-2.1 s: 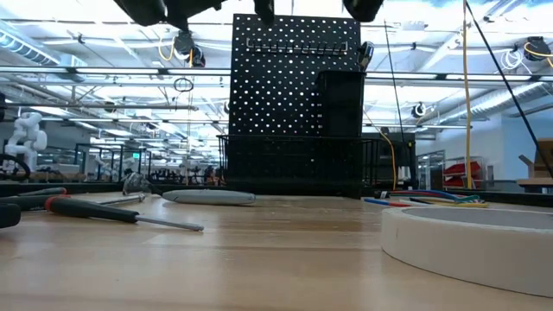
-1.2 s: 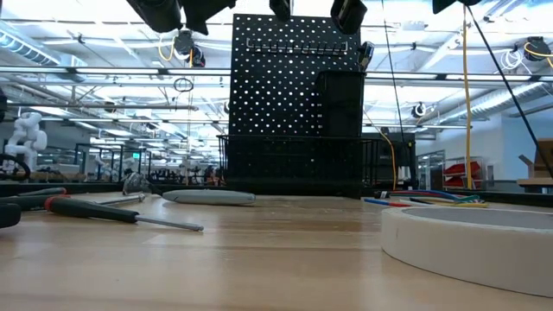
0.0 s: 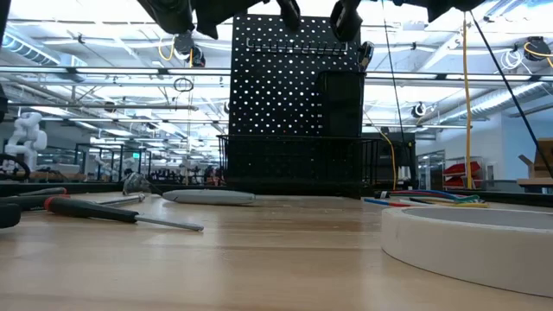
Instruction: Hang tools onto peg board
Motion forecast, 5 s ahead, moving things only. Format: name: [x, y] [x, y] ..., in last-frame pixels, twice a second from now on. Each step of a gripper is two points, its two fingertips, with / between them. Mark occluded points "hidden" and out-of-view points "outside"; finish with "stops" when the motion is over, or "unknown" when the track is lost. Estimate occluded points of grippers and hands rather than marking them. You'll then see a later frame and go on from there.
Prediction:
silver combination wrench: hidden [293, 3] [266, 4] [256, 4] [259, 5] [263, 4] [264, 3] [271, 2] [279, 0] [287, 1] [286, 1]

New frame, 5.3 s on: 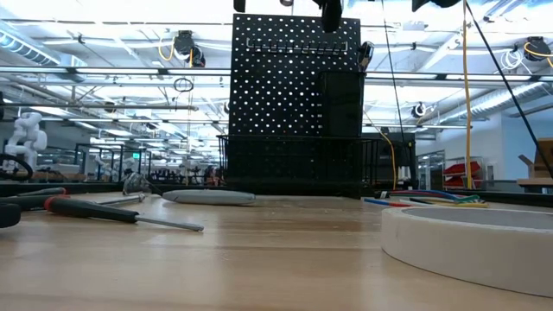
silver combination wrench: [286, 1] [285, 1] [305, 5] [342, 6] [354, 9] [374, 13] [378, 17] [366, 23] [356, 30] [349, 40] [356, 17]
chrome ratchet wrench: [353, 85] [353, 85] [353, 85] [353, 85] [353, 85] [353, 85] [347, 84] [337, 83] [331, 83] stops
robot's right gripper: outside outside outside [345, 7]/[346, 7] outside outside [378, 12]/[378, 12] [369, 37]/[369, 37] [357, 43]/[357, 43] [346, 62]/[347, 62] [346, 54]/[354, 59]

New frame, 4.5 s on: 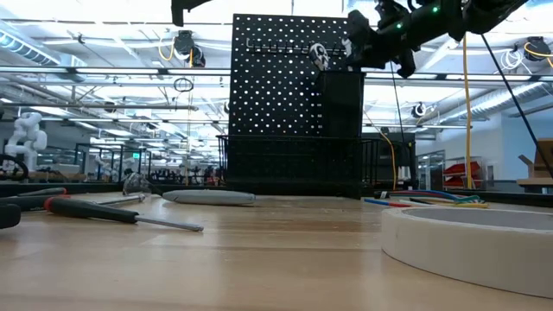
silver combination wrench: [349, 40] [356, 17] hidden hidden hidden hidden hidden [495, 57] [529, 95] [548, 130] [540, 157]
robot's right gripper: [346, 62]/[347, 62] [346, 54]/[354, 59] outside outside outside outside [457, 18]/[467, 43] outside outside outside outside

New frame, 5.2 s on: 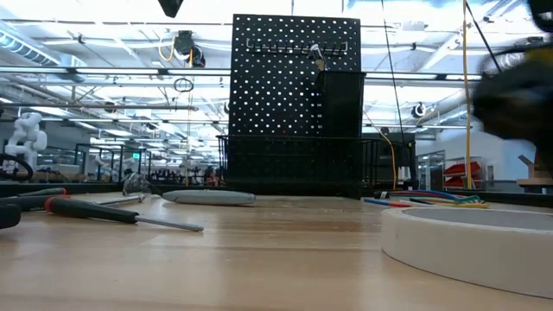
silver combination wrench: [537, 168] [418, 204] [403, 213] stops
robot's left gripper: outside outside [246, 24]/[243, 4] [286, 42]/[286, 22] [294, 40]/[296, 19] [300, 49]/[302, 31] [322, 74]/[321, 64] [323, 79]/[325, 68] [307, 92]/[306, 80] [280, 109]/[277, 97] [281, 107]/[279, 94]
robot's right gripper: outside [397, 169]/[397, 169] [383, 141]/[383, 141] [419, 123]/[419, 123] [411, 90]/[411, 90] outside [435, 48]/[435, 48] [445, 151]/[447, 158] [419, 198]/[432, 204] [422, 213]/[433, 219] [431, 240]/[434, 234]

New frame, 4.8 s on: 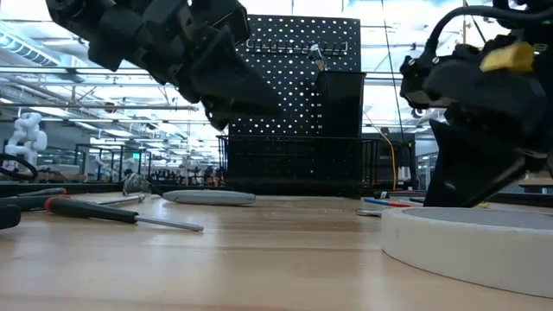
silver combination wrench: [403, 213] [397, 216] [395, 207] [392, 206] [393, 212] [399, 215] [403, 215] [403, 215] [403, 215] [403, 204] [397, 206]
robot's left gripper: [279, 110]/[277, 98] [286, 98]/[285, 86] [295, 90]/[294, 76] [291, 91]/[289, 75] [291, 92]/[290, 76] [302, 62]/[301, 43] [295, 82]/[295, 64] [301, 97]/[302, 81] [343, 111]/[346, 97] [353, 111]/[356, 97] [360, 126]/[363, 114]
robot's right gripper: [432, 246]/[441, 243] [425, 241]/[427, 239] [411, 203]/[411, 203] [412, 217]/[412, 217] [419, 244]/[420, 244] [403, 183]/[403, 183] [417, 195]/[423, 196] [455, 188]/[455, 188] [473, 202]/[473, 202] [470, 214]/[470, 214] [471, 231]/[471, 231]

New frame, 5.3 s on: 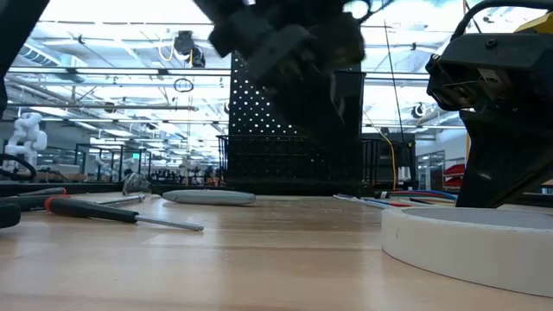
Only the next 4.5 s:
silver combination wrench: [394, 207] [393, 207] [387, 207] [379, 207] [374, 207] [368, 207] [367, 187] [359, 117] [347, 35] hidden
robot's left gripper: [358, 159]/[354, 155] [380, 193]/[365, 207] [372, 203]/[359, 210] [369, 212]/[360, 217] [356, 239]/[353, 241] [360, 218]/[359, 219] [360, 213]/[359, 214] [369, 132]/[368, 131] outside outside
robot's right gripper: [473, 232]/[473, 232] [469, 231]/[469, 231] [459, 227]/[459, 227] [443, 224]/[443, 224] [439, 220]/[439, 220] [428, 169]/[430, 171] [441, 62]/[441, 69] [456, 37]/[455, 46] outside outside

